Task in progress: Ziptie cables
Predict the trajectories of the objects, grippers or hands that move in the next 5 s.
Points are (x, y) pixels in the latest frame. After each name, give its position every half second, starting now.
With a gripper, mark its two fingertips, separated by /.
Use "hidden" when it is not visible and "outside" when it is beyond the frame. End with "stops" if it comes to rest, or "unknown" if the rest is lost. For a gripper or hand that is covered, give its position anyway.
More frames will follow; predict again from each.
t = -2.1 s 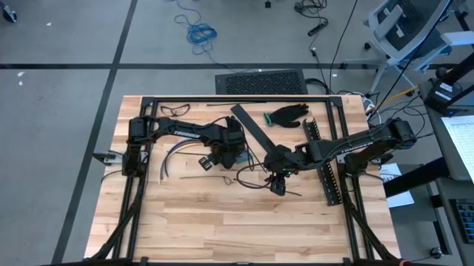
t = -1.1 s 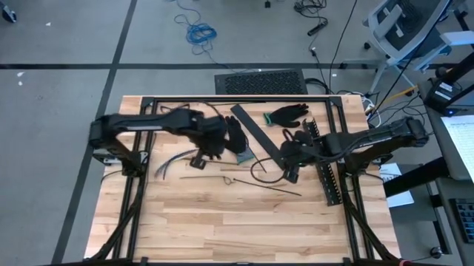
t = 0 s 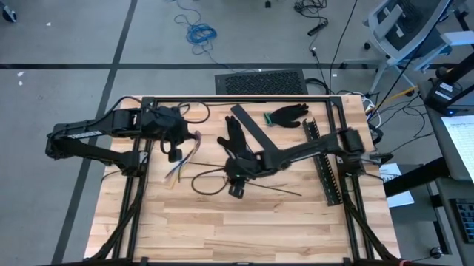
bundle of multicolored cables: (185, 156) (183, 155) (183, 155) (183, 154) (184, 154) (184, 155) (184, 155) (185, 154) (190, 150) (197, 146) (208, 148)
looped black zip tie: (209, 179) (209, 179) (209, 179) (209, 179) (209, 178) (208, 178) (208, 177) (211, 178) (227, 168) (252, 151) (243, 128)
straight black zip tie: (216, 166) (216, 166) (216, 166) (216, 166) (216, 166) (216, 166) (216, 166) (216, 166) (212, 166) (207, 167) (204, 176)
robot's left gripper: (194, 136)/(194, 136) (192, 130)/(192, 130) (193, 130)/(193, 130) (194, 127)/(194, 127) (195, 133)/(195, 133) (196, 133)/(196, 133) (196, 133)/(196, 133) (195, 131)/(195, 131) (190, 119)/(190, 119) (184, 124)/(184, 124) (213, 138)/(213, 138)
robot's right gripper: (230, 179)/(232, 173) (226, 182)/(229, 176) (225, 175)/(228, 170) (216, 174)/(219, 170) (221, 178)/(223, 172) (220, 176)/(222, 170) (222, 176)/(223, 173) (225, 181)/(225, 181) (247, 175)/(247, 175) (256, 151)/(256, 151) (248, 126)/(248, 126)

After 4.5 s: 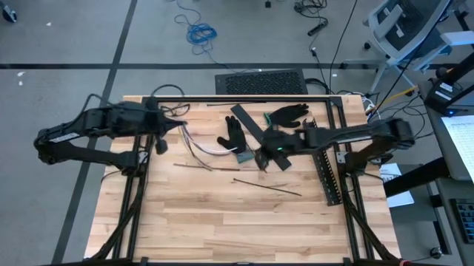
bundle of multicolored cables: (197, 146) (208, 148) (219, 146) (219, 144) (216, 146) (214, 146) (213, 146) (213, 146) (213, 146) (215, 144) (216, 140)
looped black zip tie: (252, 151) (243, 128) (239, 123) (265, 124) (273, 123) (276, 123) (278, 121) (280, 120) (281, 120) (281, 120) (277, 122)
straight black zip tie: (207, 167) (204, 176) (199, 177) (198, 175) (198, 175) (198, 175) (198, 175) (198, 175) (198, 175) (197, 171) (201, 164)
robot's left gripper: (184, 124)/(184, 124) (213, 138)/(213, 138) (225, 147)/(225, 147) (216, 148)/(216, 148) (236, 147)/(235, 152) (238, 141)/(244, 143) (235, 142)/(241, 144) (234, 141)/(240, 143) (234, 142)/(241, 142) (241, 139)/(241, 139) (242, 139)/(243, 139)
robot's right gripper: (256, 151)/(256, 151) (248, 126)/(248, 126) (240, 138)/(240, 138) (266, 135)/(266, 135) (271, 137)/(271, 137) (271, 139)/(271, 139) (275, 139)/(275, 139) (277, 137)/(277, 137) (278, 136)/(278, 136) (278, 136)/(278, 136) (274, 141)/(274, 141)

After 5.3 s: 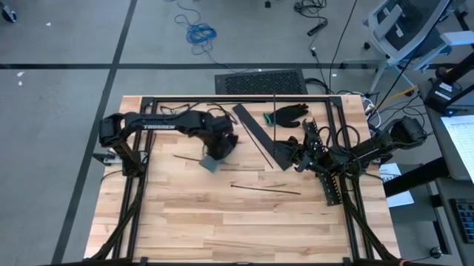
bundle of multicolored cables: (213, 137) (223, 137) (230, 124) (230, 125) (215, 133) (191, 134) (180, 130) (185, 130) (185, 126) (187, 120) (178, 116)
looped black zip tie: (275, 125) (272, 126) (267, 129) (254, 139) (246, 147) (244, 135) (234, 124) (222, 121) (217, 110) (205, 105) (212, 133)
black glove with gray cuff: (220, 151) (226, 156) (235, 151) stops
straight black zip tie: (206, 161) (208, 150) (217, 129) (231, 133) (237, 134) stops
robot's left gripper: (217, 142)/(218, 143) (231, 143)/(232, 144) (236, 127)/(236, 128) (235, 127)/(236, 128) (214, 144)/(215, 145) (183, 121)/(184, 121) (197, 126)/(197, 126) (204, 126)/(204, 126) (197, 115)/(197, 114) (200, 108)/(200, 108) (183, 100)/(184, 100)
robot's right gripper: (273, 142)/(273, 142) (270, 145)/(270, 145) (270, 143)/(270, 143) (257, 150)/(257, 150) (253, 166)/(253, 166) (247, 143)/(247, 143) (234, 140)/(234, 140) (219, 135)/(219, 135) (221, 116)/(221, 116) (214, 107)/(214, 107) (216, 125)/(216, 125)

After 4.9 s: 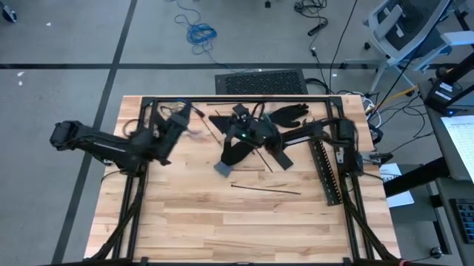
bundle of multicolored cables: (181, 117) (166, 114) (164, 115) (164, 115) (163, 115) (161, 114) (160, 114) (156, 112) (151, 111) (148, 110) (146, 109)
looped black zip tie: (213, 133) (212, 132) (212, 132) (213, 132) (215, 132) (215, 132) (215, 132) (222, 161) (229, 197) (231, 210) (229, 208)
robot's left gripper: (190, 102)/(190, 102) (180, 106)/(181, 105) (172, 101)/(172, 101) (172, 101)/(172, 101) (172, 101)/(172, 101) (170, 100)/(170, 100) (170, 100)/(170, 100) (166, 98)/(167, 98) (160, 95)/(160, 95) (158, 93)/(158, 93) (154, 92)/(154, 91)
robot's right gripper: (210, 116)/(210, 116) (228, 139)/(228, 139) (219, 139)/(222, 133) (223, 139)/(226, 134) (221, 144)/(224, 139) (217, 148)/(219, 143) (220, 145)/(220, 144) (227, 143)/(227, 143) (247, 173)/(247, 173) (242, 203)/(242, 203) (247, 182)/(247, 182)

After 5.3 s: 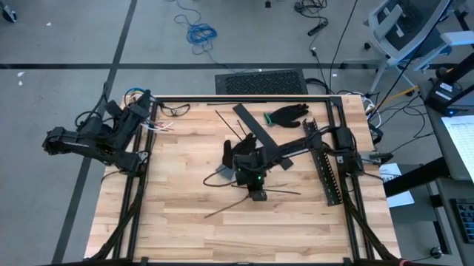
bundle of multicolored cables: (144, 109) (144, 109) (144, 109) (157, 109) (203, 142) (219, 156) (222, 160) (224, 164) (228, 163) (227, 161) (227, 151)
robot's left gripper: (152, 91)/(153, 91) (152, 91)/(152, 91) (152, 91)/(152, 91) (173, 105)/(174, 105) (218, 167)/(219, 168) (234, 172)/(234, 172) (238, 181)/(239, 181) (239, 197)/(240, 197) (250, 194)/(251, 195) (249, 186)/(250, 187) (240, 167)/(240, 168)
robot's right gripper: (251, 196)/(251, 196) (242, 201)/(240, 197) (229, 181)/(227, 172) (259, 175)/(257, 169) (280, 176)/(282, 171) (266, 189)/(268, 184) (260, 199)/(261, 194) (260, 201)/(263, 199) (262, 204)/(265, 202) (263, 215)/(266, 212) (253, 214)/(254, 210)

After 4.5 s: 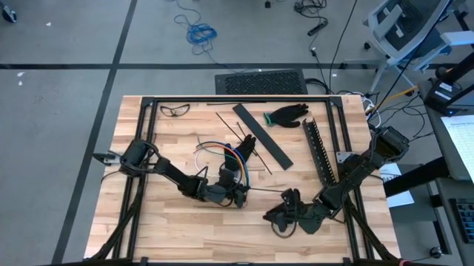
bundle of multicolored cables: (227, 161) (227, 151) (201, 148) (199, 145) (197, 143) (194, 140) (177, 125) (165, 123) (189, 138) (202, 138) (205, 132)
looped black zip tie: (223, 206) (223, 206) (223, 206) (223, 205) (223, 205) (224, 204) (229, 197) (241, 159) (246, 131) (238, 128) (236, 121)
robot's left gripper: (249, 186)/(250, 187) (240, 167)/(240, 168) (213, 151)/(213, 152) (209, 148)/(209, 150) (208, 147)/(208, 148) (206, 142)/(207, 143) (186, 121)/(187, 122) (178, 118)/(179, 119) (205, 139)/(206, 139) (216, 135)/(216, 136) (204, 118)/(204, 118)
robot's right gripper: (263, 215)/(266, 212) (253, 214)/(254, 210) (239, 211)/(240, 205) (235, 210)/(236, 204) (236, 209)/(237, 205) (237, 209)/(237, 209) (245, 207)/(245, 207) (242, 168)/(242, 168) (238, 155)/(238, 155) (231, 146)/(231, 146) (231, 132)/(231, 132)

